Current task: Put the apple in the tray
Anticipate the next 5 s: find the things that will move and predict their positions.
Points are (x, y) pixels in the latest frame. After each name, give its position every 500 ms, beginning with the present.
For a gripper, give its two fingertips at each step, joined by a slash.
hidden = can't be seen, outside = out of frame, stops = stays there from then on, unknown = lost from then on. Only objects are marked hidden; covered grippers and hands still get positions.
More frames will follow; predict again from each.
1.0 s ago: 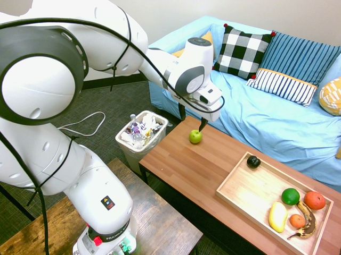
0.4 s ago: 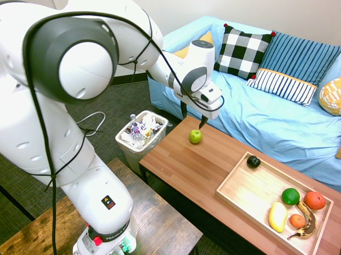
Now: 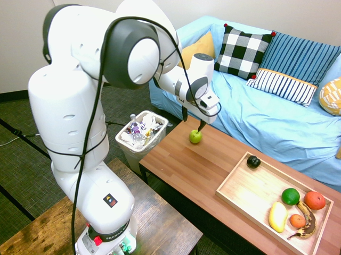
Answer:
green apple: (196, 137) (196, 137) (196, 137) (196, 137) (196, 137) (196, 135) (213, 123) (245, 144) (257, 174) (257, 186) (255, 189)
gripper: (200, 130)/(187, 120) (201, 132)/(190, 124) (202, 132)/(192, 124) (202, 137)/(192, 129) (199, 139)/(189, 131) (198, 138)/(190, 131) (214, 126)/(206, 119) (250, 149)/(242, 139) (259, 182)/(252, 170) (257, 194)/(251, 181) (255, 198)/(249, 185)

